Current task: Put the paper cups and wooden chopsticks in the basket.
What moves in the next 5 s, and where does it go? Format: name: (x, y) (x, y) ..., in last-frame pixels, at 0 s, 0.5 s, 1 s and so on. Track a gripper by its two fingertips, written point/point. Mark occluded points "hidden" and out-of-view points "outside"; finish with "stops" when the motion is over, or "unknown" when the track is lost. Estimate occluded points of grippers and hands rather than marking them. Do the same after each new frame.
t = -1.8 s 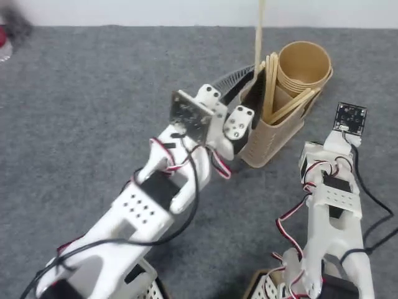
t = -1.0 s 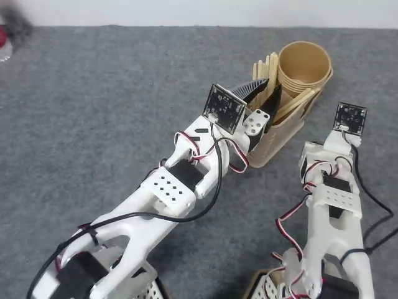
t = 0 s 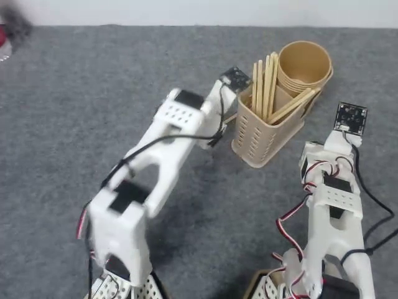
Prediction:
wooden chopstick: (219, 126) hidden hidden hidden (202, 34) (197, 42) (220, 44) (287, 47) hidden hidden (248, 106)
left gripper: (205, 126)/(216, 139) (213, 125)/(221, 136) (215, 125)/(218, 130) (207, 77)/(211, 80) (198, 50)/(203, 52) (194, 56)/(200, 58) (217, 60)/(223, 61) (280, 60)/(287, 63) (280, 59)/(290, 62) (239, 65)/(250, 69) (237, 92)/(254, 93)

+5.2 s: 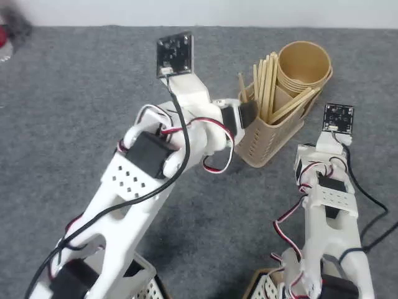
wooden chopstick: (257, 98) (257, 98) (252, 101) (236, 106) (206, 95) (204, 97) (202, 98) stops
wooden chopstick: (248, 106) (248, 106) (247, 109) (229, 125) (199, 115) (196, 112) (194, 109) stops
beige plastic basket: (278, 112) (278, 112) (273, 114) (252, 114) (220, 101) (219, 100) (217, 99) stops
stack of brown paper cups: (302, 75) (302, 75) (295, 78) (279, 87) (248, 80) (244, 78) (240, 75) (236, 73) stops
left gripper: (236, 103)/(256, 103) (235, 102)/(255, 105) (236, 108)/(248, 110) (214, 104)/(220, 107) (175, 92)/(182, 94) (159, 84)/(171, 86) (144, 76)/(160, 77) (130, 72)/(150, 72) (124, 83)/(142, 81) (117, 94)/(133, 90) (112, 102)/(126, 97)
right gripper: (305, 160)/(312, 161) (305, 160)/(312, 161) (305, 160)/(312, 161) (305, 160)/(312, 161) (305, 157)/(313, 158) (305, 143)/(315, 143) (305, 129)/(318, 129) (301, 114)/(316, 114) (283, 100)/(300, 98) (265, 85)/(283, 82) (252, 75)/(269, 72)

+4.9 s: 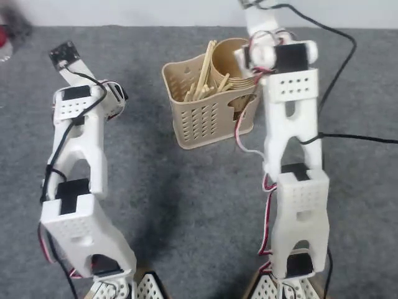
wooden chopstick: (200, 100) (201, 100) (203, 103) (201, 114) (205, 109) (206, 99) (202, 94) stops
wooden chopstick: (192, 107) (193, 108) (195, 110) (194, 117) (197, 111) (197, 100) (193, 94) stops
beige plastic basket: (215, 98) (216, 98) (220, 99) (223, 102) (227, 98) (229, 93) (226, 91) stops
stack of brown paper cups: (236, 73) (238, 73) (244, 77) (248, 87) (252, 83) (255, 76) (251, 73) stops
left gripper: (112, 102)/(126, 97) (112, 102)/(126, 97) (112, 102)/(126, 97) (113, 105)/(127, 100) (113, 105)/(128, 100) (115, 105)/(129, 101) (121, 105)/(136, 101) (113, 96)/(128, 94) (92, 97)/(107, 95) (96, 129)/(107, 128) (103, 159)/(112, 159)
right gripper: (251, 73)/(270, 70) (256, 81)/(266, 78) (266, 82)/(272, 81) (271, 90)/(277, 89) (274, 85)/(281, 85) (269, 76)/(282, 74) (267, 65)/(288, 60) (298, 78)/(317, 76) (314, 118)/(331, 118) (299, 142)/(311, 142) (287, 164)/(296, 164)

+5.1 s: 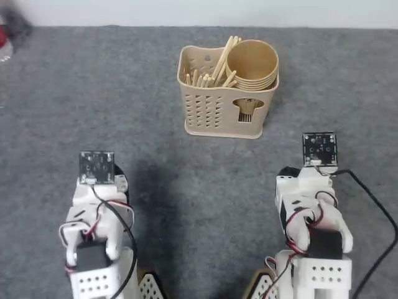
left gripper: (106, 164)/(115, 165) (111, 180)/(120, 179) (114, 187)/(123, 186) (115, 189)/(124, 188) stops
right gripper: (286, 168)/(294, 168) (291, 199)/(298, 201) (292, 212)/(300, 214) (286, 209)/(293, 210) (279, 206)/(287, 206) stops

